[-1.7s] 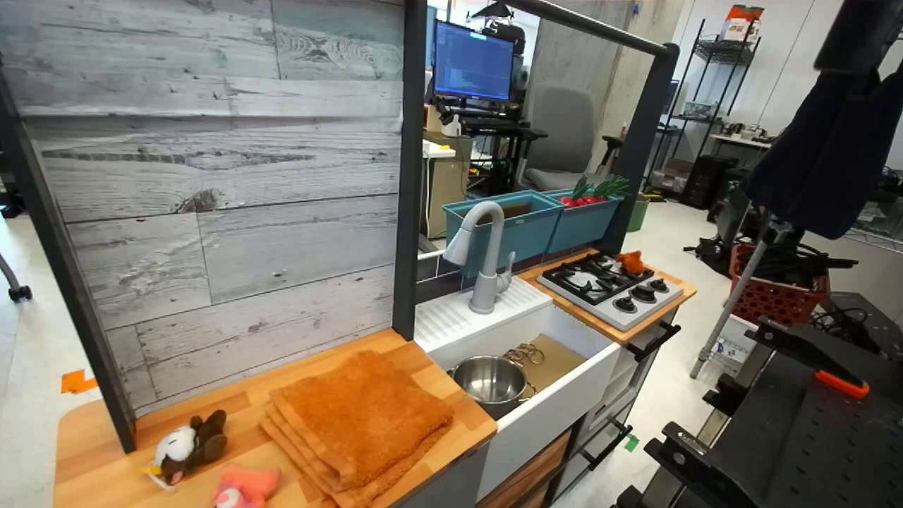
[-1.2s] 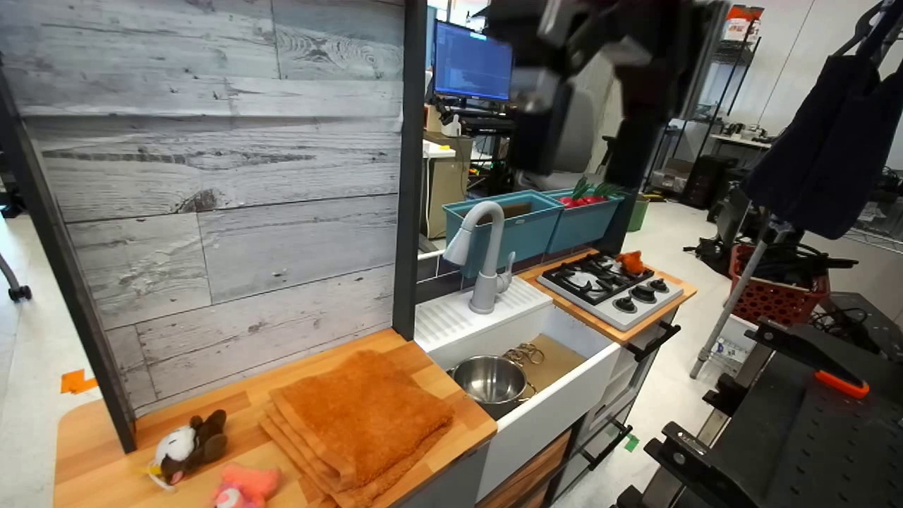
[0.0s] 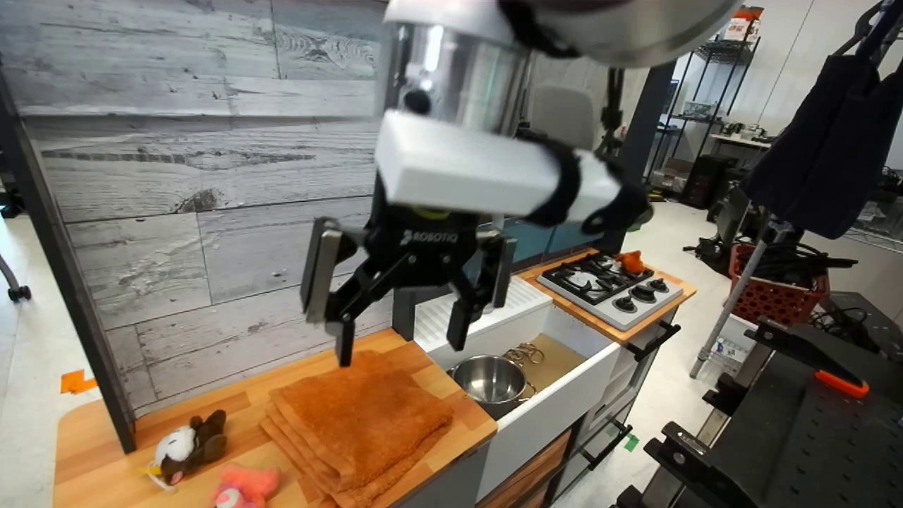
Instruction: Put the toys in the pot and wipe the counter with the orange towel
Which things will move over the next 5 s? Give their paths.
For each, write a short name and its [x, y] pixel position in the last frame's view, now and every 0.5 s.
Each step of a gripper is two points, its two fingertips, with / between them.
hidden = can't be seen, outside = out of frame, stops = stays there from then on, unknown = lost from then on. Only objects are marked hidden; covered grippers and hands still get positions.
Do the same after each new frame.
pink plush toy: [246, 490] [246, 490] [246, 490] [246, 490] [246, 490] [251, 481] [328, 350] [423, 329] [508, 346] [492, 354] [484, 389]
gripper: [443, 343]/[340, 358] [338, 419]/[234, 442] [303, 435]/[196, 459] [297, 478]/[184, 507] outside [230, 505]/outside [298, 348]/[288, 348] [470, 291]/[464, 290] [515, 346]/[509, 345] [504, 345]/[483, 343] [499, 337]/[444, 332]

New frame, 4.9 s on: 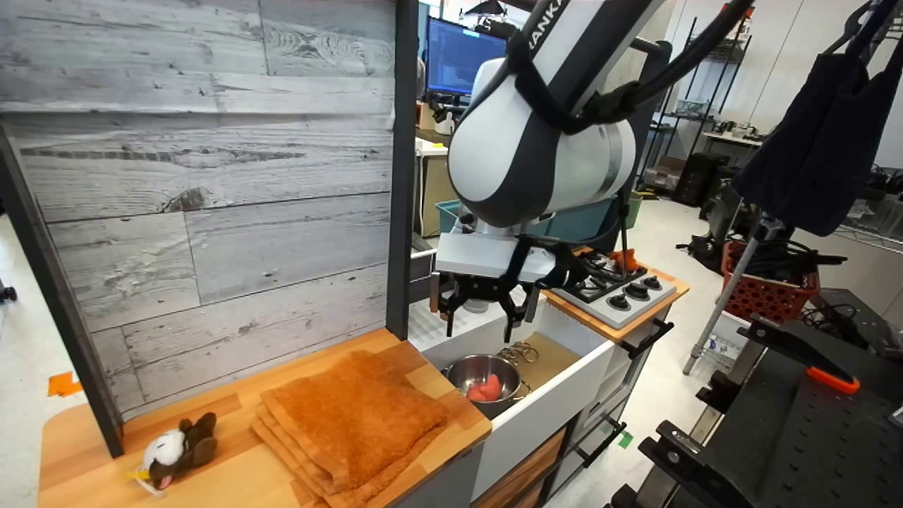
brown and white plush eagle: [186, 449] [186, 449] [186, 449] [186, 449] [182, 451] [177, 453] [172, 453] hidden [143, 406] [191, 340] [351, 291]
gripper: [503, 338]/[453, 333] [453, 321]/[379, 330] [377, 357]/[286, 376] [381, 351]/[292, 368] [316, 369]/[218, 383] [275, 415]/[177, 434] [217, 426]/[141, 440] [192, 419]/[178, 421] [152, 392]/[149, 392] [181, 296]/[178, 296] [373, 266]/[371, 265]

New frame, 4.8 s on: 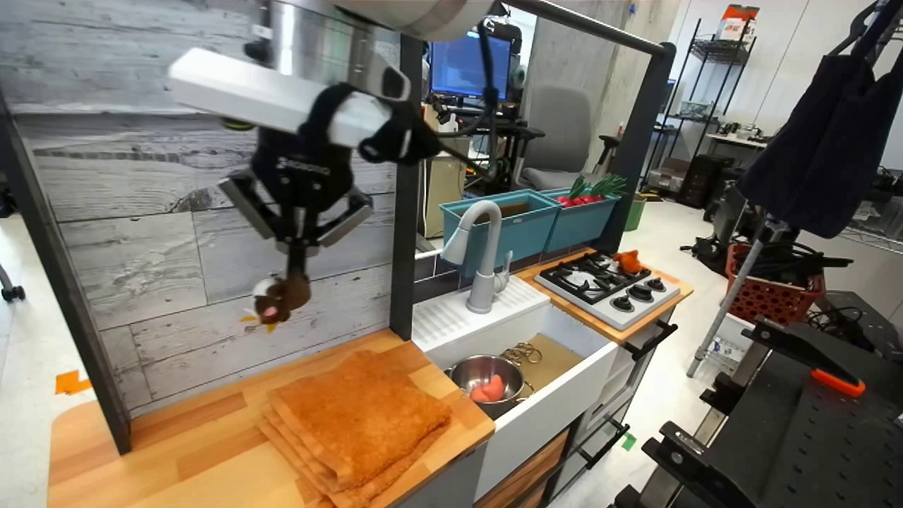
brown and white plush eagle: [279, 298] [458, 282] [525, 293] [513, 330] [491, 370] [478, 391] stops
gripper: [295, 273]/[293, 272] [472, 261]/[471, 261] [546, 280]/[545, 280] [539, 308]/[536, 307] [534, 310]/[502, 298] [597, 286]/[520, 285] [607, 287]/[529, 287] [670, 221]/[586, 246] [661, 161]/[593, 189] [619, 179]/[555, 203] [547, 259]/[484, 289]

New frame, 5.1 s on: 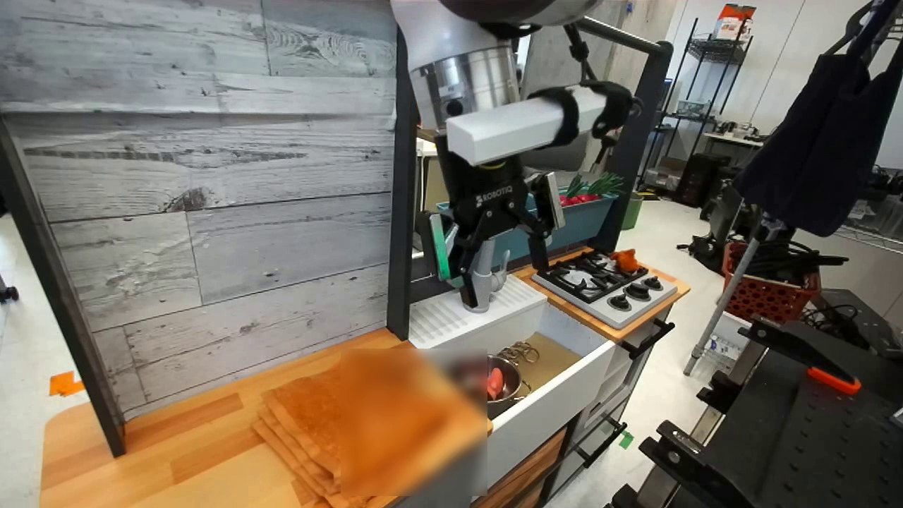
orange towel: [354, 426] [354, 426] [354, 426] [354, 426] [354, 426] [348, 430] [335, 431] [358, 399] [354, 419] [277, 487] [234, 440]
gripper: [537, 269]/[473, 301] [489, 273]/[420, 291] [420, 300]/[342, 312] [407, 321]/[331, 334] [435, 400]/[364, 422] [438, 406]/[368, 428] [409, 427]/[335, 453] [445, 376]/[382, 388] [441, 409]/[373, 425] [368, 475]/outside [345, 411]/[268, 430]

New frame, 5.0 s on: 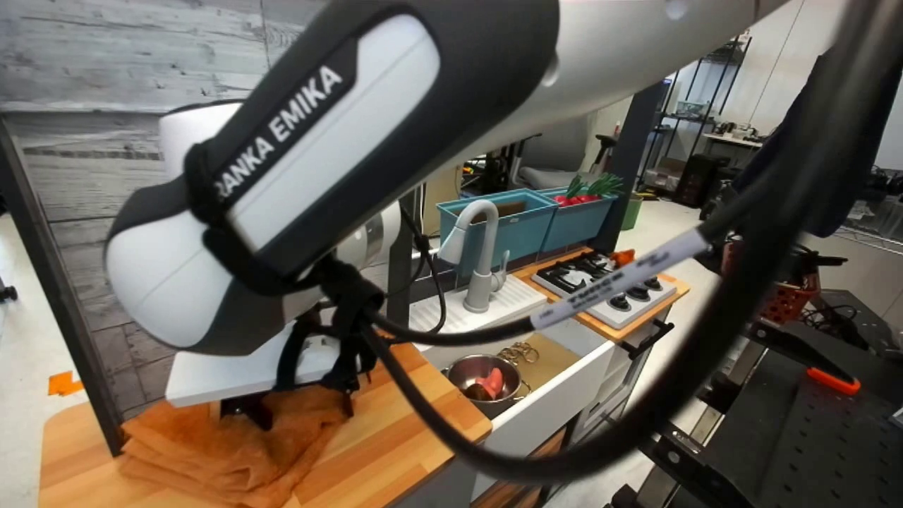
orange towel: [234, 440] [337, 404] [338, 427] [247, 481] [190, 502] [271, 457] [332, 443] hidden [296, 505] [353, 458] [395, 415]
gripper: [345, 411]/[268, 430] [449, 386]/[388, 400] [441, 409]/[376, 429] [352, 445]/[272, 483] [304, 468]/outside [390, 421]/[318, 447] [439, 411]/[373, 434] [389, 476]/outside [345, 507]/outside [435, 434]/[365, 469] [505, 396]/[445, 414]

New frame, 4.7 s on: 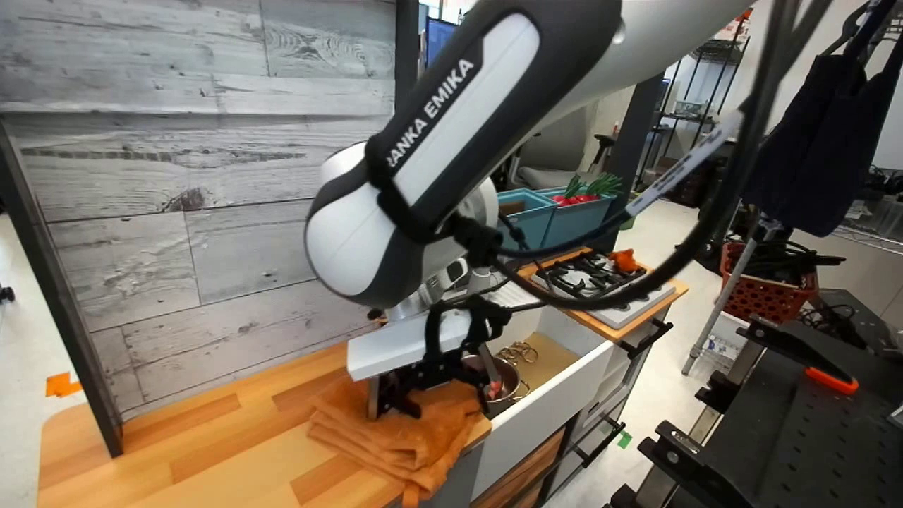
orange towel: [398, 422] [393, 410] [388, 399] stops
gripper: [482, 409]/[420, 432] [495, 392]/[432, 407] [454, 355]/[382, 367] [482, 297]/[400, 311] [542, 279]/[475, 312] [541, 264]/[477, 289] [550, 270]/[500, 291] [562, 271]/[521, 290] [573, 252]/[528, 260] [622, 235]/[576, 225] [628, 220]/[587, 203]

